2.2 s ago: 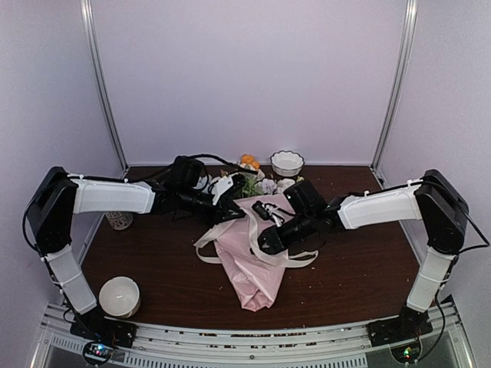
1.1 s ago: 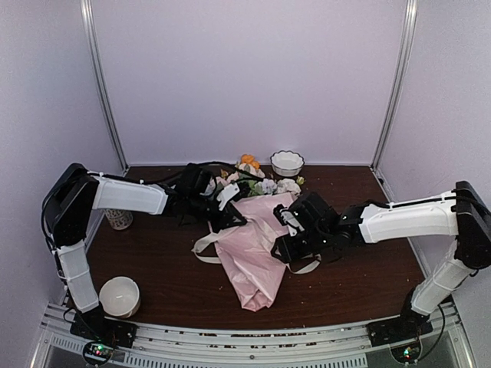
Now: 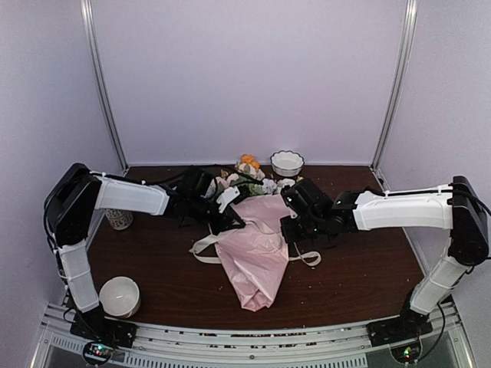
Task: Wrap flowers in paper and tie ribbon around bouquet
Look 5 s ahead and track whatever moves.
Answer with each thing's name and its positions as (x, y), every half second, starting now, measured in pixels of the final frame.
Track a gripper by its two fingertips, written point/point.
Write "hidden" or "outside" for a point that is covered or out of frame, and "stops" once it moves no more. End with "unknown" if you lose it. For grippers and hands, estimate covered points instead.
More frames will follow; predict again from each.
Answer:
cream printed ribbon: (256, 238) (257, 237) (256, 237) (255, 238) (256, 238) (257, 238) (260, 240) (262, 242) stops
robot's left gripper: (244, 225)/(244, 225) (244, 226)/(244, 226) (244, 226)/(244, 226) (242, 221)/(246, 229) (195, 210)/(201, 212) (195, 243)/(205, 248) (207, 249)/(215, 258) (216, 260)/(220, 273) (224, 268)/(226, 277) (222, 261)/(222, 261) (224, 265)/(224, 274)
robot's right gripper: (285, 230)/(289, 229) (286, 224)/(304, 220) (274, 231)/(287, 229) (279, 244)/(279, 244) (279, 242)/(279, 242) (279, 242)/(279, 242) (279, 243)/(279, 243) (279, 243)/(279, 243) (280, 244)/(280, 244) (282, 242)/(282, 242) (283, 240)/(283, 240)

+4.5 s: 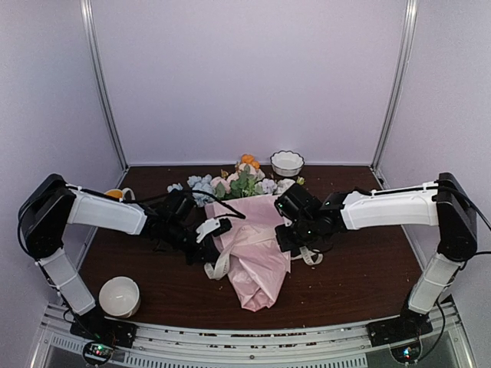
cream printed ribbon: (261, 245) (264, 245) (267, 245) (265, 245) (257, 239) (249, 233) (247, 233) stops
robot's left gripper: (222, 260)/(222, 260) (224, 265)/(224, 274) (234, 269)/(233, 283) (234, 267)/(234, 268) (215, 240)/(215, 240) (192, 234)/(192, 234) (175, 221)/(175, 221) stops
robot's right gripper: (283, 241)/(283, 241) (283, 240)/(283, 240) (282, 240)/(282, 240) (283, 242)/(283, 242) (288, 242)/(288, 242) (291, 237)/(291, 237) (296, 233)/(296, 233) (306, 258)/(311, 257) (292, 263)/(305, 257) (287, 257)/(303, 249) (296, 254)/(296, 254)

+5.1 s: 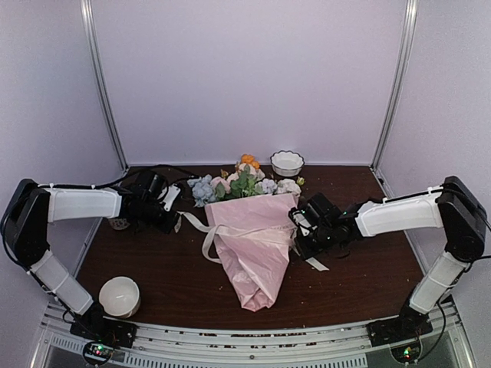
cream printed ribbon: (246, 236) (246, 236) (245, 236) (243, 235) (241, 236) (242, 237) (243, 237) (242, 236) (240, 228) (237, 222) (247, 234)
robot's left gripper: (176, 222)/(176, 222) (176, 221)/(176, 221) (177, 220)/(177, 221) (177, 221)/(177, 221) (178, 221)/(178, 221) (178, 221)/(178, 221) (178, 221)/(178, 221) (175, 220)/(175, 220) (174, 202)/(174, 202) (176, 199)/(176, 199) (119, 229)/(119, 229)
robot's right gripper: (299, 250)/(299, 250) (294, 246)/(307, 242) (284, 257)/(293, 254) (285, 268)/(297, 259) (277, 267)/(291, 254) (280, 262)/(287, 257) (288, 262)/(290, 260) (297, 262)/(297, 262) (290, 215)/(290, 215) (281, 199)/(281, 199) (399, 240)/(399, 240)

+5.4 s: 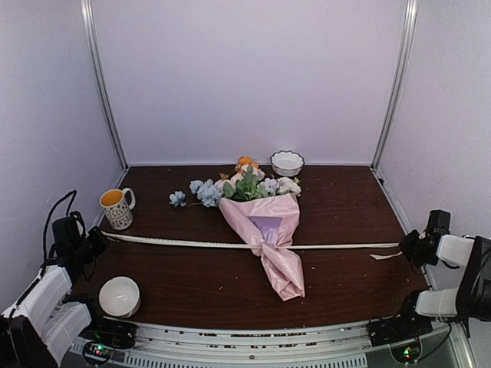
cream printed ribbon: (256, 246) (257, 249) (257, 246) (245, 239) (227, 230) (222, 228) (239, 232) (245, 228) (245, 226) (245, 226) (260, 240)
robot's left gripper: (103, 236)/(103, 236) (100, 240)/(100, 240) (107, 228)/(107, 228) (149, 162)/(149, 162) (158, 123)/(158, 123) (158, 121)/(158, 121) (177, 120)/(177, 120) (199, 104)/(199, 105) (202, 94)/(202, 94) (194, 97)/(194, 97) (191, 211)/(195, 215)
robot's right gripper: (404, 248)/(404, 248) (407, 252)/(407, 252) (403, 234)/(403, 234) (336, 158)/(336, 158) (304, 225)/(304, 225) (263, 247)/(263, 247) (351, 242)/(380, 243) (254, 213)/(270, 198) (217, 223)/(219, 214) (225, 226)/(226, 226) (234, 226)/(234, 226)

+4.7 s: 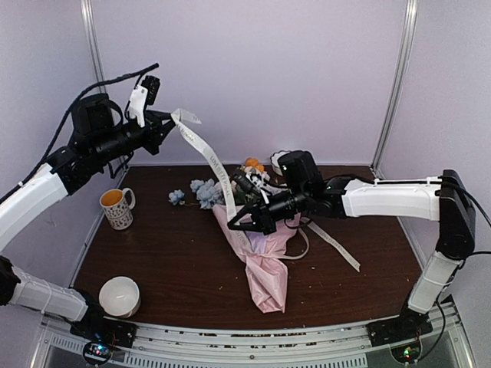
cream printed ribbon: (247, 228) (271, 250) (271, 250) (271, 250) (271, 251) (271, 251) (271, 251) (271, 251) (271, 251) (270, 251) (257, 242)
robot's left gripper: (180, 118)/(180, 118) (199, 235)/(213, 258) (215, 192)/(223, 219) (230, 202)/(226, 220) (241, 219)/(236, 232) (242, 222)/(239, 230) (241, 226)/(241, 226) (242, 224)/(242, 224) (243, 225)/(243, 225) (242, 226)/(242, 226) (244, 231)/(244, 231)
robot's right gripper: (229, 226)/(229, 226) (234, 225)/(234, 225) (235, 228)/(235, 228) (239, 234)/(239, 234) (240, 236)/(240, 236) (240, 236)/(240, 236) (241, 238)/(242, 233) (319, 217)/(336, 212) (336, 249)/(353, 242) (336, 252)/(337, 252) (303, 189)/(303, 189)

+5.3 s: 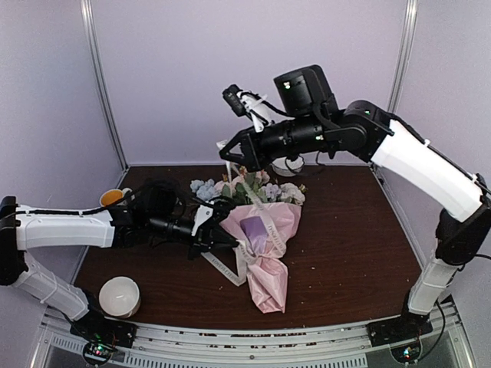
cream printed ribbon: (249, 236) (242, 251) (239, 255) (239, 255) (237, 255) (234, 255) (234, 254) (244, 252) (255, 252) (269, 258) (272, 262)
robot's left gripper: (237, 243)/(237, 243) (237, 243)/(237, 243) (237, 237)/(237, 238) (238, 238)/(238, 238) (228, 222)/(231, 236) (184, 230)/(197, 235) (190, 239)/(190, 239) (220, 245)/(220, 245) (302, 262)/(302, 262) (349, 290)/(349, 290) (341, 269)/(321, 304)
robot's right gripper: (225, 153)/(225, 153) (195, 195)/(220, 186) (253, 208)/(260, 198) (240, 241)/(243, 235) (242, 239)/(242, 239) (243, 239)/(243, 239) (244, 237)/(244, 237) (250, 215)/(250, 215) (251, 205)/(251, 205) (254, 208)/(254, 208) (254, 214)/(254, 214)

